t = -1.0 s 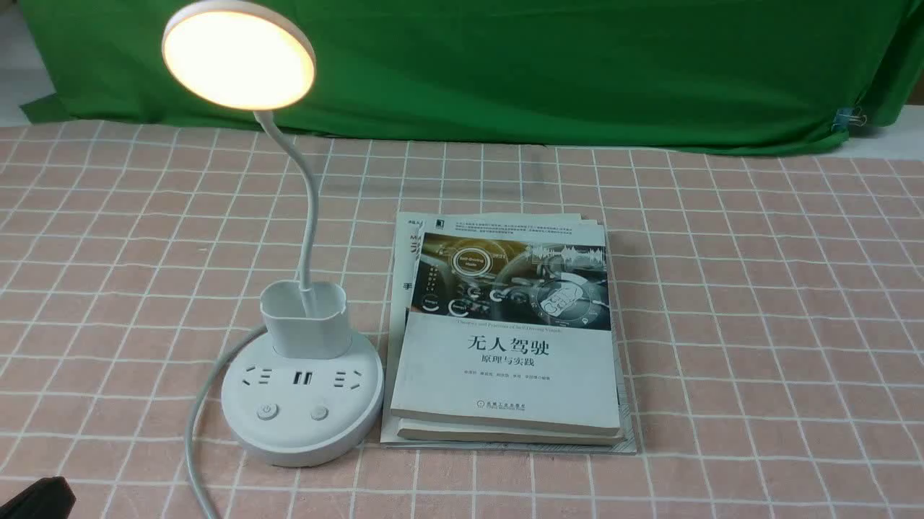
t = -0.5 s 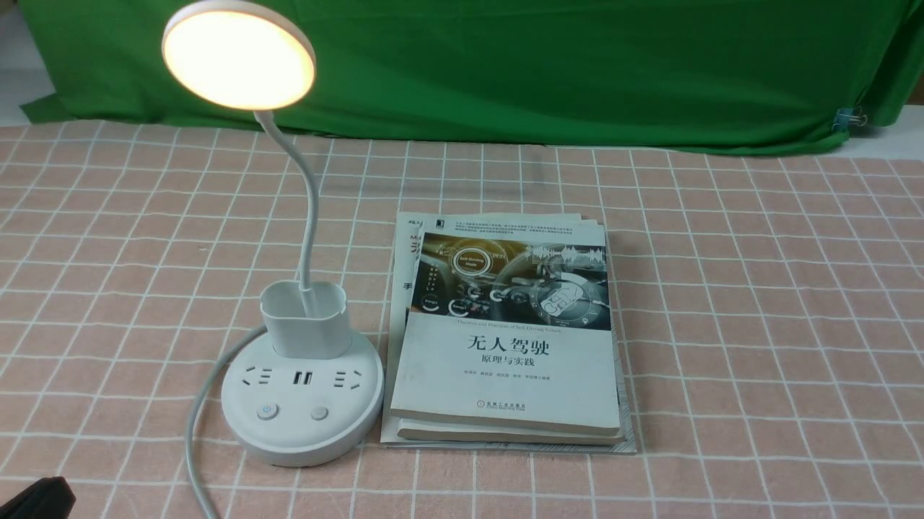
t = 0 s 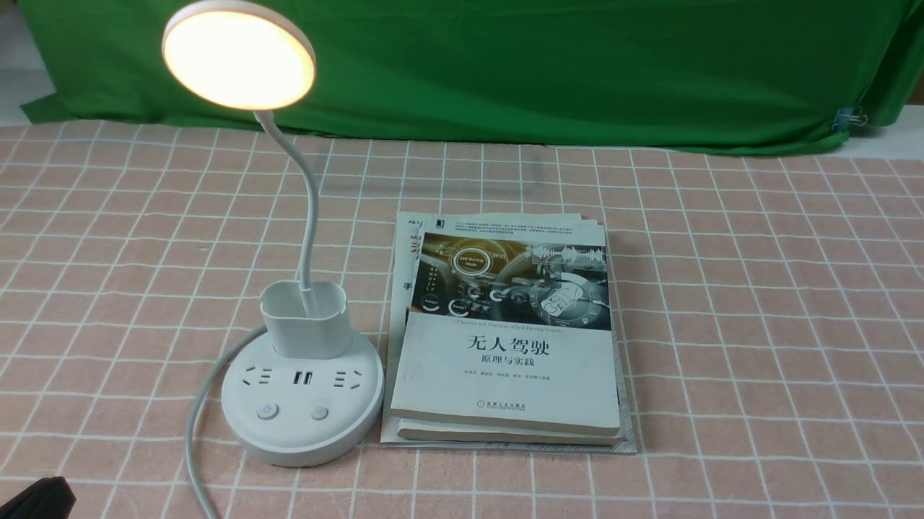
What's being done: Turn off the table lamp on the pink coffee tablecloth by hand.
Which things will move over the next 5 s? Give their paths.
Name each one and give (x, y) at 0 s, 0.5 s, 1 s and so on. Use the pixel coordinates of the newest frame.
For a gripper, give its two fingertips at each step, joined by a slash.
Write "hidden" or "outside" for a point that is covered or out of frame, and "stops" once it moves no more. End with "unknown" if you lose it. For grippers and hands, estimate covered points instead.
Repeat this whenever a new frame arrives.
robot's left gripper: (48, 469)/(48, 469) (46, 465)/(46, 465) outside (81, 369)/(81, 369) (216, 428)/(216, 428) (329, 396)/(329, 396) (334, 389)/(334, 389) (332, 368)/(332, 368) (340, 385)/(340, 385) (339, 361)/(339, 361) (339, 372)/(339, 372)

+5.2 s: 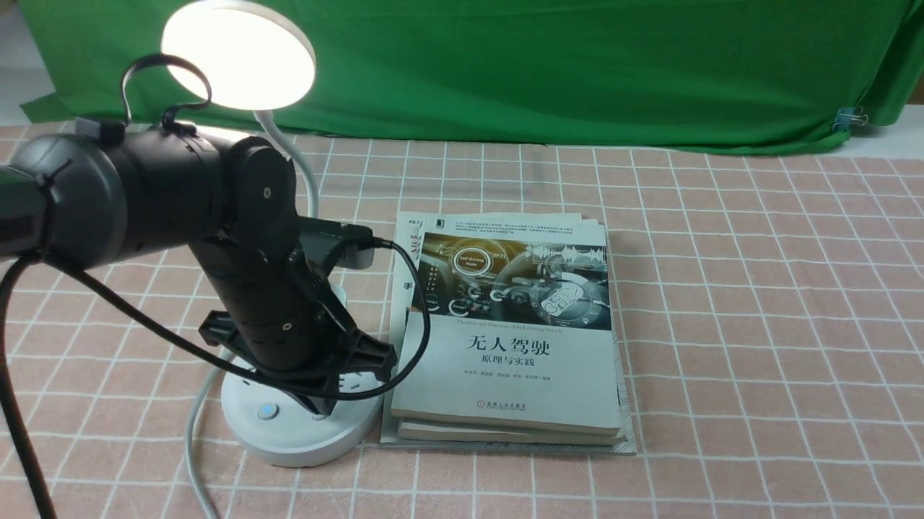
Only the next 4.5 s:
robot's left gripper: (338, 378)/(338, 378) (328, 384)/(328, 384) (259, 366)/(259, 366) (185, 396)/(185, 396) (140, 364)/(140, 365) outside (28, 468)/(28, 468) stops

